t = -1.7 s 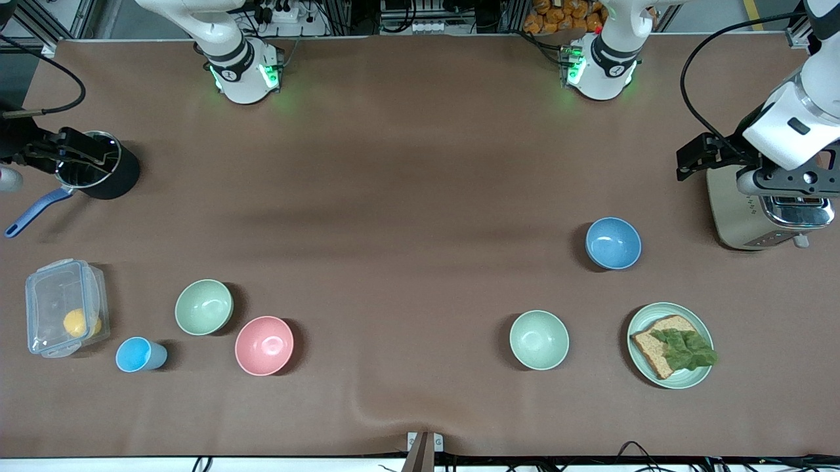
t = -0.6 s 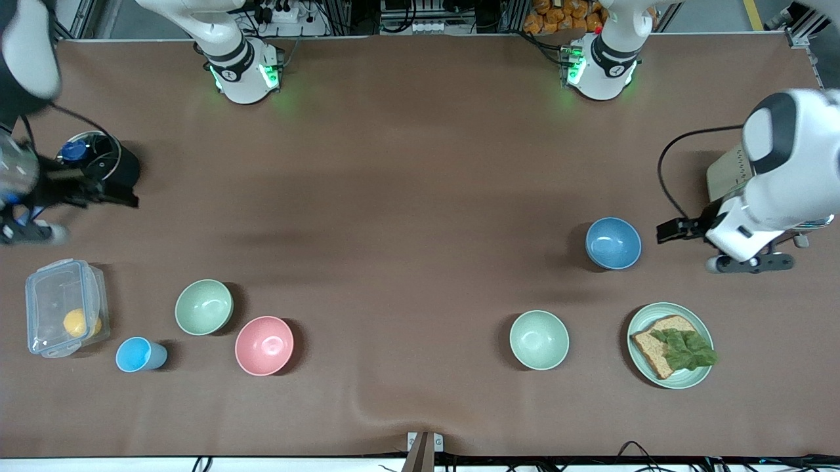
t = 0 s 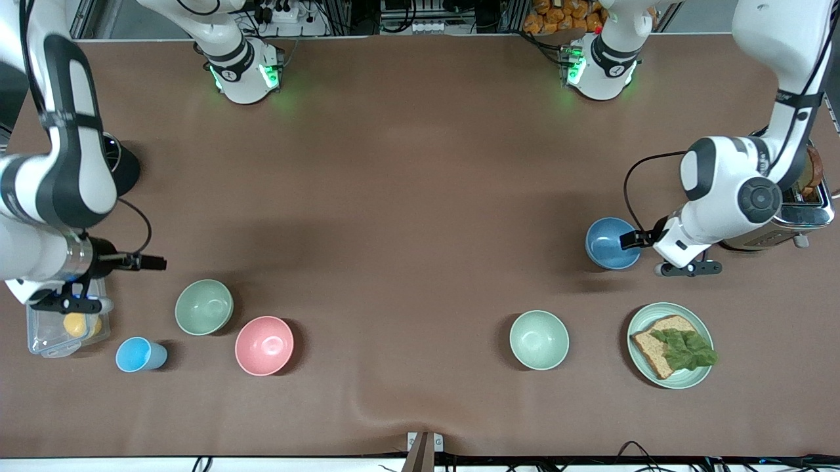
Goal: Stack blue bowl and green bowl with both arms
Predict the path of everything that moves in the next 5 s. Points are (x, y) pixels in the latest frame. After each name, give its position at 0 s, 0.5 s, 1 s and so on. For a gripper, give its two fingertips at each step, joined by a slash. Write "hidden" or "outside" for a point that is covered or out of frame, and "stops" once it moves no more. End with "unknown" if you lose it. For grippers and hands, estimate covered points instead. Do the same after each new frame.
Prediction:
blue bowl: (613, 244) (613, 246) (614, 249) (614, 254) (619, 256) (623, 256) (608, 255) (602, 251) (586, 248) (577, 247) (568, 246)
green bowl: (203, 307) (203, 307) (203, 307) (203, 307) (205, 310) (206, 313) (245, 298) (352, 285) (439, 272) (445, 268) (446, 266)
robot's left gripper: (625, 248)/(660, 246) (627, 247)/(660, 245) (635, 247)/(644, 247) (638, 255)/(640, 255) (647, 262)/(649, 262) (652, 260)/(654, 260) (635, 259)/(637, 259) (629, 254)/(632, 255) (614, 251)/(616, 251) (603, 249)/(605, 249) (596, 249)/(598, 249)
robot's right gripper: (123, 262)/(163, 265) (118, 292)/(154, 298) (126, 300)/(160, 307) (172, 310)/(200, 318) (187, 309)/(202, 314) (190, 310)/(193, 311) (215, 294)/(218, 295) (334, 282)/(338, 283) (416, 272)/(419, 273) (422, 262)/(434, 265) (384, 251)/(412, 269)

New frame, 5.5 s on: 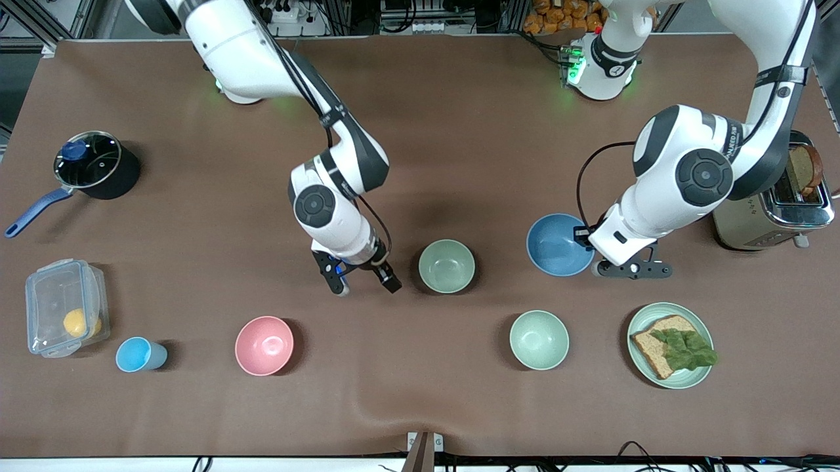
blue bowl: (560, 245) (527, 246) (497, 248) (471, 253) (447, 257) (447, 258) stops
robot's left gripper: (588, 248)/(591, 248) (566, 247)/(568, 247) (512, 248)/(514, 248) (477, 252)/(479, 252) (471, 254)/(472, 254) (469, 257)/(471, 256) (469, 257)/(471, 257) (469, 257)/(471, 257) (469, 259)/(470, 258) (467, 260)/(472, 259) (457, 267)/(486, 262)
robot's right gripper: (379, 256)/(396, 284) (387, 268)/(396, 300) (393, 273)/(400, 305) (395, 275)/(400, 307) (395, 275)/(400, 307) (395, 275)/(400, 307) (396, 275)/(401, 307) (405, 269)/(409, 301) stops

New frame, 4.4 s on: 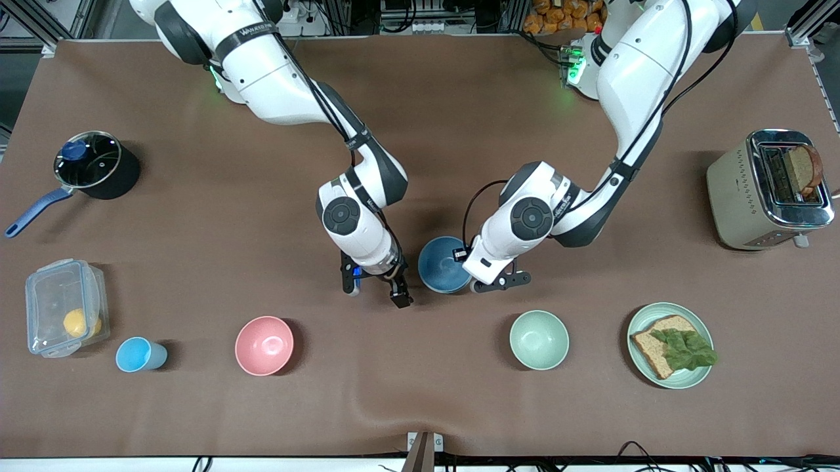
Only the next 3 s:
robot's left gripper: (468, 260)/(471, 259) (459, 265)/(482, 260) (475, 280)/(512, 272) (580, 247)/(627, 237) (654, 205)/(707, 197) (667, 196)/(721, 186) (678, 178)/(734, 176)
robot's right gripper: (404, 269)/(409, 301) (404, 269)/(409, 301) (396, 275)/(403, 307) (343, 280)/(364, 308) (239, 267)/(276, 278) (130, 210)/(178, 212) (78, 168)/(128, 171)

